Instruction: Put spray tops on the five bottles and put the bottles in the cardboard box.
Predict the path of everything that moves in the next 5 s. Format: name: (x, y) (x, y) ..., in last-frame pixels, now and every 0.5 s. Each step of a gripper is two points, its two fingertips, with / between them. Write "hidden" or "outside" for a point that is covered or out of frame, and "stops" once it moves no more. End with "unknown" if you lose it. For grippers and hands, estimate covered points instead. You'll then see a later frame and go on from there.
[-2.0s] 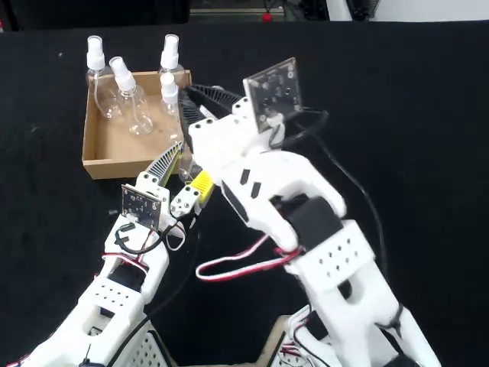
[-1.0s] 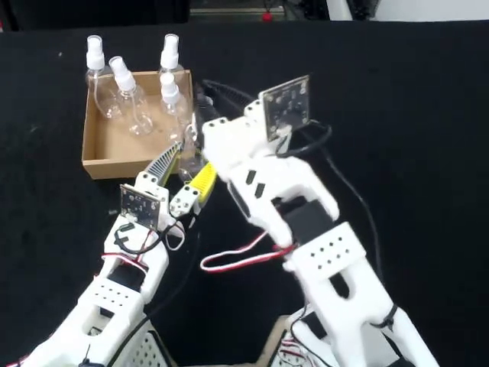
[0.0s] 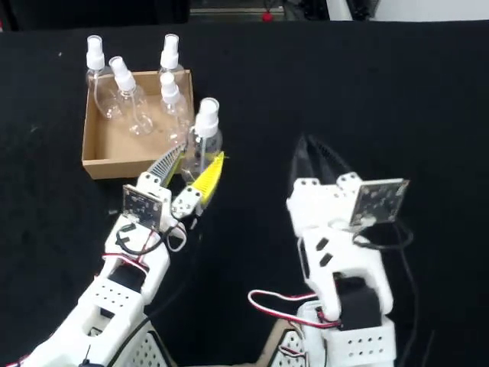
clear spray bottle with white top: (203, 142) (40, 136) hidden hidden hidden hidden hidden hidden hidden hidden hidden
left gripper: (185, 144)/(223, 152) (28, 149)/(67, 134) outside outside outside outside outside outside outside outside outside
right gripper: (302, 137)/(308, 135) (280, 164)/(287, 161) (256, 173)/(261, 171) (246, 177)/(251, 174) stops

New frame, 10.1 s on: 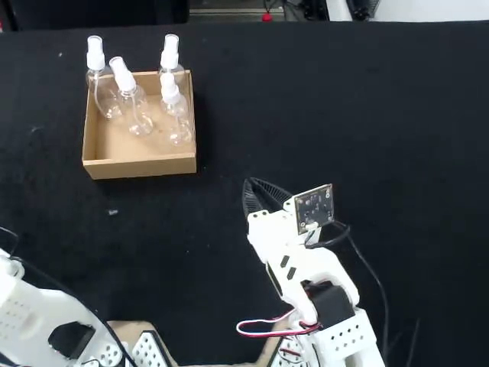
clear spray bottle with white top: hidden hidden hidden hidden hidden hidden hidden (51, 109) (84, 103) (92, 111) (92, 116)
left gripper: outside outside outside outside outside outside outside (33, 98)/(75, 91) (66, 87)/(107, 82) (75, 95)/(112, 92) (74, 102)/(110, 97)
right gripper: (246, 180)/(251, 178) (246, 180)/(251, 178) (246, 180)/(251, 178) (246, 180)/(251, 178) (246, 180)/(251, 178) (250, 178)/(256, 176) (264, 173)/(269, 172) stops

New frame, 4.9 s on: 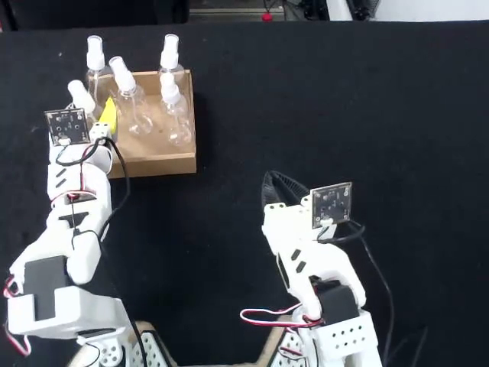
clear spray bottle with white top: (92, 115) (92, 116) (92, 118) (96, 125) (97, 125) (95, 125) (96, 126) (102, 127) stops
left gripper: (74, 102)/(110, 97) (74, 102)/(110, 97) (75, 104)/(111, 99) (78, 111)/(113, 106) (79, 111)/(114, 106) (76, 112)/(116, 108) (71, 116)/(121, 112) (70, 120)/(126, 117) (73, 129)/(126, 123) (71, 140)/(125, 134) (42, 121)/(103, 112)

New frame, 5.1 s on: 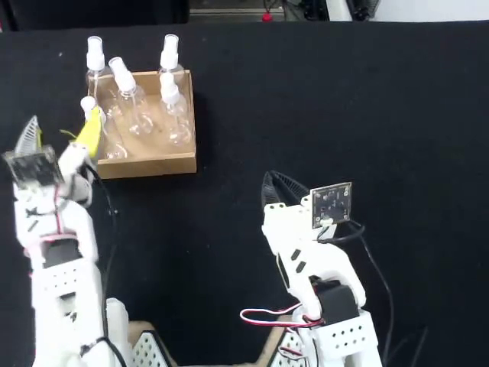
left gripper: (35, 116)/(97, 106) (45, 138)/(81, 132) (55, 160)/(66, 157) (72, 183)/(78, 181) (90, 206)/(97, 206) (93, 213)/(99, 212) (95, 219)/(101, 218) stops
right gripper: (267, 173)/(272, 171) (267, 173)/(272, 171) (267, 173)/(272, 171) (286, 186)/(291, 184) (309, 202)/(315, 201) (324, 218)/(330, 217) (321, 234)/(327, 233) (320, 237)/(326, 236) (314, 238)/(321, 236) stops

